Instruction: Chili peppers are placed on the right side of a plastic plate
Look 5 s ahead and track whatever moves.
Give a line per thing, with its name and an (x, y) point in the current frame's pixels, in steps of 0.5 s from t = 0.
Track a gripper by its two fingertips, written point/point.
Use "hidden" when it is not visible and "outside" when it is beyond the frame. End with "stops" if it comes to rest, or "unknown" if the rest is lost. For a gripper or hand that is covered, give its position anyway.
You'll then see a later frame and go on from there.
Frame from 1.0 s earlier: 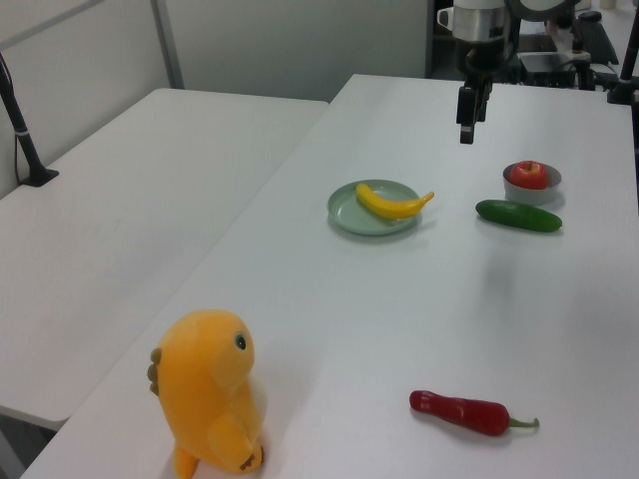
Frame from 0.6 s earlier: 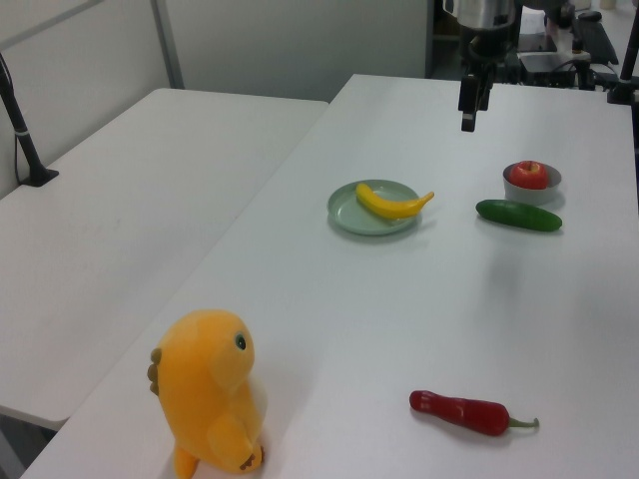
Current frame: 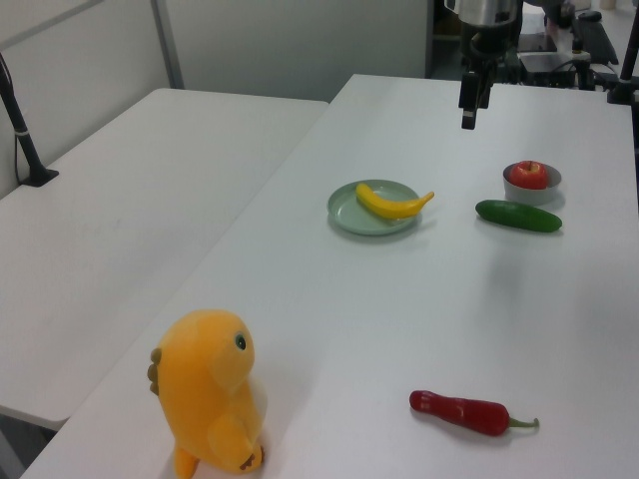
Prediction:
red chili pepper: (467, 413) (467, 413) (467, 413) (467, 413) (467, 413) (464, 407) (423, 306) (416, 223) (418, 171) (419, 151) (410, 161)
gripper: (482, 109)/(469, 129) (477, 143)/(463, 162) (480, 247)/(468, 274) (491, 355)/(482, 399) (476, 396)/(468, 438) (469, 405)/(465, 426) (428, 311)/(422, 328) (421, 223)/(415, 237) (424, 171)/(418, 183) (426, 155)/(419, 166) (412, 155)/(405, 166)

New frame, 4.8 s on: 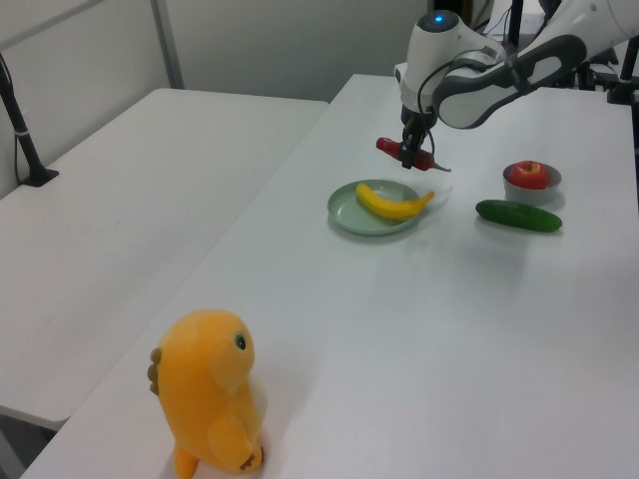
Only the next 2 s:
red chili pepper: (409, 155) (410, 174) stops
gripper: (415, 157)/(409, 168) (411, 154)/(402, 170) (412, 145)/(398, 166) (441, 112)/(424, 134) (484, 100)/(467, 117)

